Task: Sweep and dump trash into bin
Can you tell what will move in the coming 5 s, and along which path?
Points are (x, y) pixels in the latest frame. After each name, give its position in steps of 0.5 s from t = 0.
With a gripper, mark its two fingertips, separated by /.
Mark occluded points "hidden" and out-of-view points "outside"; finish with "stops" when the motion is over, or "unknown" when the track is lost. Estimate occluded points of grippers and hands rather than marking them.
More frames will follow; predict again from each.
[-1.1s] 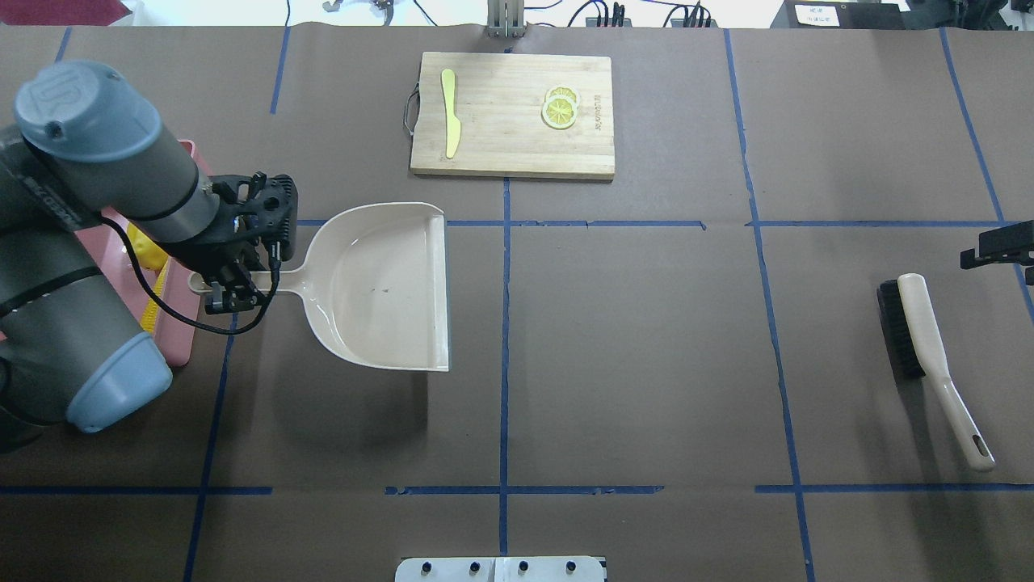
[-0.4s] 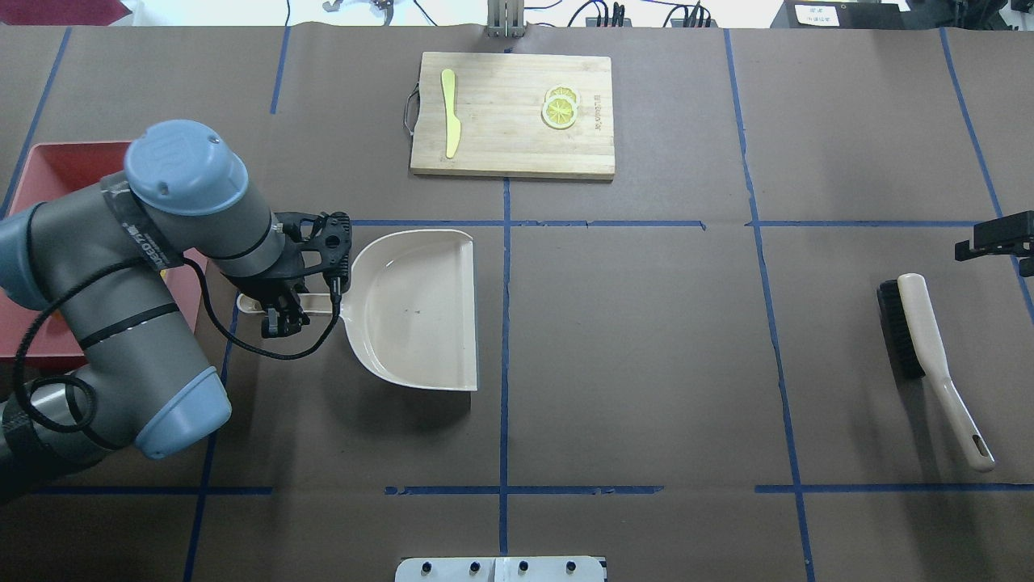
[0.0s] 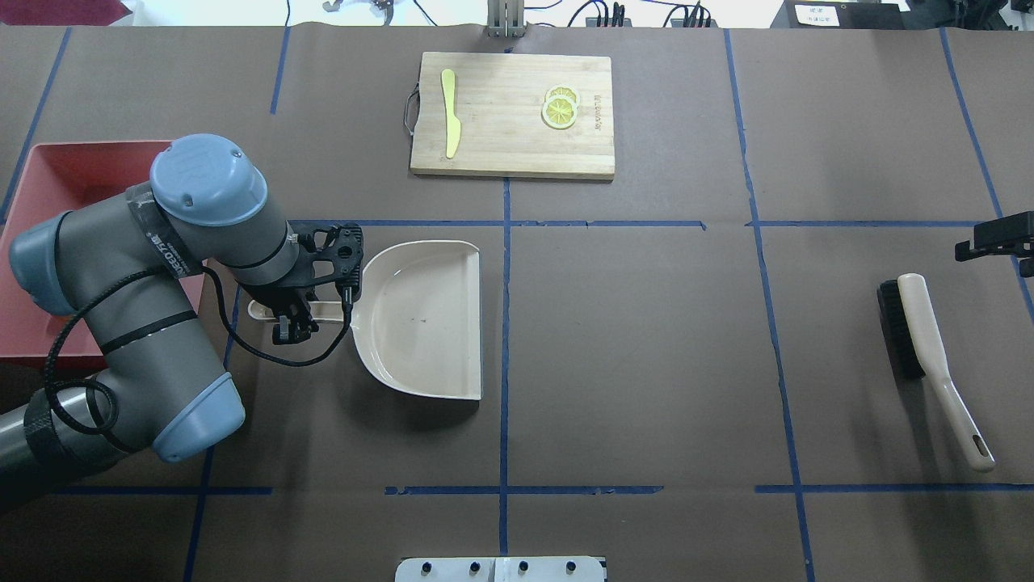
robot's left gripper: (314, 311)/(312, 332) (320, 328)/(318, 349) (324, 312)/(316, 363) (299, 272)/(295, 333) (229, 209)/(239, 271) (109, 101)/(158, 157) outside/(61, 164) outside outside outside outside
robot's right gripper: (958, 254)/(1017, 269) (957, 254)/(1018, 268) (957, 253)/(1017, 268) (957, 253)/(1017, 267) (957, 251)/(1017, 266) (956, 249)/(1015, 263) (955, 244)/(1015, 259) (983, 232)/outside outside outside outside

